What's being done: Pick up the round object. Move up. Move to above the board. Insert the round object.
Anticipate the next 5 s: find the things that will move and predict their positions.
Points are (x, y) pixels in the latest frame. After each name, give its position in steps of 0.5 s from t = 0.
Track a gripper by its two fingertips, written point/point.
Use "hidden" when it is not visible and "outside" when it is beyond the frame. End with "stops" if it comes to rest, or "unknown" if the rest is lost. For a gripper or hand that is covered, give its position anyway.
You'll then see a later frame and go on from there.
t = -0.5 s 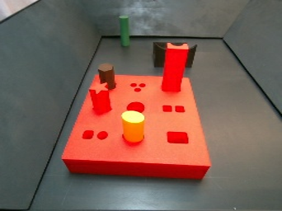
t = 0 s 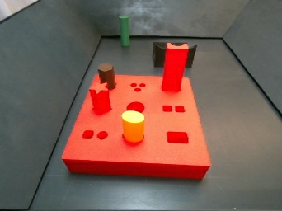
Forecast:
green cylinder peg: (125, 31) (125, 31) (125, 31) (125, 31) (125, 31) (125, 31) (127, 30) (127, 26) (127, 17) (128, 6) (129, 1)
gripper: outside (136, 5)/(112, 5) (133, 15)/(110, 15) (133, 22)/(110, 22) (136, 28)/(113, 27) (131, 30)/(121, 30) (133, 29)/(123, 29) (133, 28)/(123, 28) (133, 16)/(122, 16) (134, 3)/(123, 3) outside

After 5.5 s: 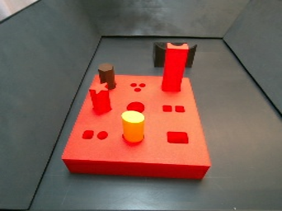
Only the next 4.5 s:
green cylinder peg: hidden hidden hidden hidden hidden hidden (143, 9) (142, 44) (136, 69) (133, 85)
gripper: outside outside outside outside outside outside (164, 2)/(136, 1) (156, 48)/(133, 46) (155, 75)/(134, 74) (146, 86)/(126, 85)

